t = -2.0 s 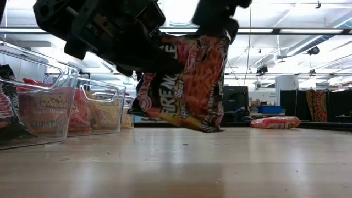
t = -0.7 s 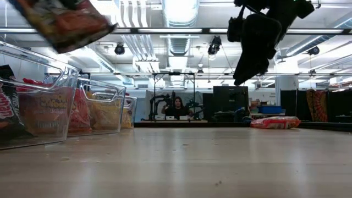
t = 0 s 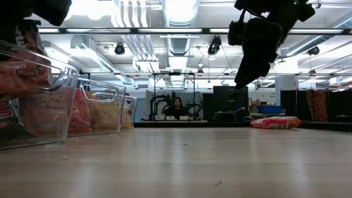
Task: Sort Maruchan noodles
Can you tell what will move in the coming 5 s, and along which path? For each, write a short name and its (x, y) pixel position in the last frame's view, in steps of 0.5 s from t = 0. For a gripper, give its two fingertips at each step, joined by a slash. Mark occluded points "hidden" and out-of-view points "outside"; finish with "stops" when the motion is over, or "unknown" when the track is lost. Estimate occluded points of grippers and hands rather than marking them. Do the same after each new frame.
black Fire Noodle packet: (11, 63) (15, 100) (18, 114) stops
red-orange noodle packet: (275, 123) (275, 123) (275, 123) (275, 123) (275, 123) (263, 123) (248, 124) (232, 125) (231, 119) (228, 117) (224, 114)
left gripper: (17, 48)/(13, 47) (13, 40)/(26, 32) (76, 31)/(74, 29) (129, 54)/(134, 52) (141, 60)/(148, 57) (141, 74)/(147, 71) (149, 79)/(155, 74) (159, 80)/(165, 73) (163, 75)/(169, 67) (177, 92)/(184, 82) (188, 94)/(196, 84)
right gripper: (236, 88)/(239, 89) (237, 88)/(240, 89) (244, 92)/(248, 92) (258, 103)/(265, 101) (270, 116)/(279, 115) (262, 118)/(271, 117) (252, 113)/(258, 112) (243, 107)/(246, 106) (245, 121)/(249, 121) (246, 126)/(249, 126) (241, 130)/(244, 129)

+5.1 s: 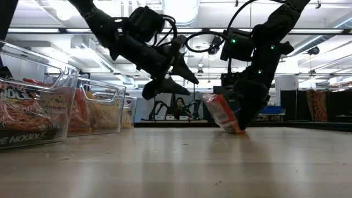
red-orange noodle packet: (223, 113) (218, 113) (214, 113) (212, 112) (208, 112) (206, 111) (202, 111) (199, 112) (199, 112) (179, 86) (120, 52)
left gripper: (190, 94)/(199, 83) (190, 109)/(199, 97) (197, 103)/(204, 91) (198, 100)/(207, 88) (196, 101)/(205, 90) (195, 101)/(204, 91) (194, 99)/(205, 91) (191, 108)/(204, 103) (195, 107)/(201, 106) (176, 79)/(180, 78) (119, 46)/(122, 46)
right gripper: (240, 130)/(243, 130) (232, 130)/(235, 130) (226, 131)/(229, 131) (222, 131)/(226, 131) (219, 130)/(222, 131) (215, 129)/(219, 130) (210, 126)/(213, 127) (211, 125)/(213, 126) (216, 124)/(218, 124) (223, 102)/(226, 103) (221, 100)/(225, 100)

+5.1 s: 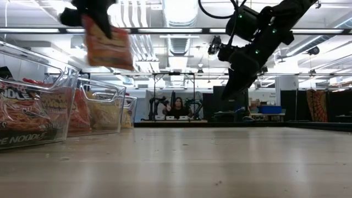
red-orange noodle packet: (108, 45) (95, 69) (81, 92) (73, 106) stops
left gripper: (107, 40)/(111, 39) (93, 56)/(98, 55) (80, 73)/(86, 70) (79, 64)/(86, 60) (87, 44)/(94, 40) (89, 50)/(97, 45) (93, 56)/(101, 51) (100, 59)/(106, 54) (106, 62)/(112, 56) (110, 56)/(114, 49) (101, 58)/(105, 52)
right gripper: (221, 99)/(224, 100) (220, 96)/(224, 97) (219, 93)/(223, 94) (221, 78)/(224, 79) (235, 61)/(237, 64) (250, 61)/(252, 66) (256, 68)/(258, 73) (260, 78)/(263, 82) (264, 87)/(268, 91) stops

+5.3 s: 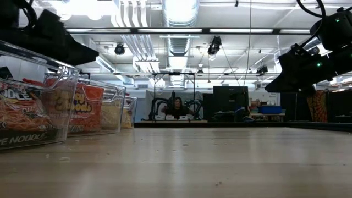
left gripper: (95, 60)/(100, 53) (92, 49)/(94, 41) (88, 53)/(93, 48) (79, 62)/(86, 58) stops

